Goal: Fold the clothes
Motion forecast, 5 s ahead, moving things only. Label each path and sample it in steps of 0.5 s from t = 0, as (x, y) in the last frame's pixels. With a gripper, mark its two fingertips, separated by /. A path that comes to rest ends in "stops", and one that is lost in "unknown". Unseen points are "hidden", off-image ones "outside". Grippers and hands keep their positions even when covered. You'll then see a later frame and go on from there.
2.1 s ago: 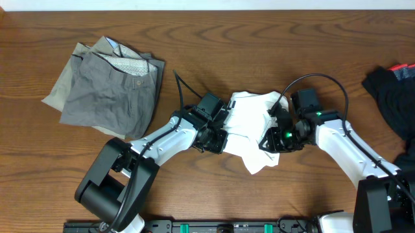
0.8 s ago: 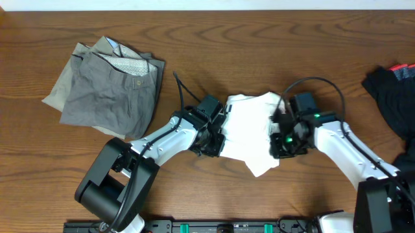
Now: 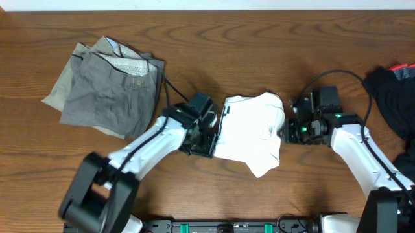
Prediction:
folded white shirt: (250, 131) (250, 131) (250, 131) (250, 132) (250, 133) (233, 106) (177, 77) (118, 78) (117, 85) stops
robot's left gripper: (198, 148)/(215, 152) (206, 117)/(231, 123) (214, 117)/(234, 113) (228, 126)/(247, 124) (239, 133)/(250, 132) (239, 127)/(240, 127) (167, 63)/(168, 63) (100, 105)/(110, 91) (52, 116)/(58, 107) (122, 108)/(141, 110) (105, 132)/(147, 144)
robot's right gripper: (278, 133)/(286, 134) (279, 124)/(286, 126) (267, 122)/(267, 122) (258, 130)/(258, 130) (255, 129)/(255, 129) (268, 129)/(268, 129) (284, 113)/(284, 113) (284, 114)/(284, 114) (284, 116)/(284, 116) (288, 101)/(292, 100) (308, 113)/(337, 103)

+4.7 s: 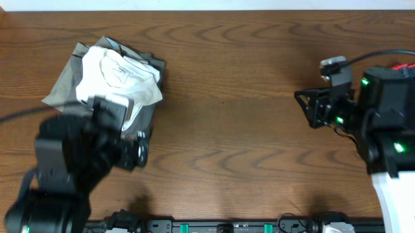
robot's left gripper: (117, 114)/(152, 126) (104, 133)/(146, 144) (103, 133)/(145, 144) (103, 133)/(145, 144) (104, 133)/(145, 144) (104, 133)/(145, 144) (104, 133)/(145, 144) (104, 133)/(145, 144) (88, 118)/(134, 123) (88, 117)/(131, 118) (92, 120)/(134, 121)
robot's right gripper: (295, 93)/(301, 92) (313, 137)/(358, 120) (308, 162)/(350, 146) (306, 144)/(349, 130) (292, 134)/(332, 118) (280, 142)/(312, 127) stops

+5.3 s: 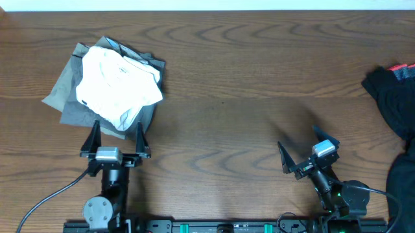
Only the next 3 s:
robot's left gripper: (100, 121)/(139, 122) (113, 130)/(147, 131) stops

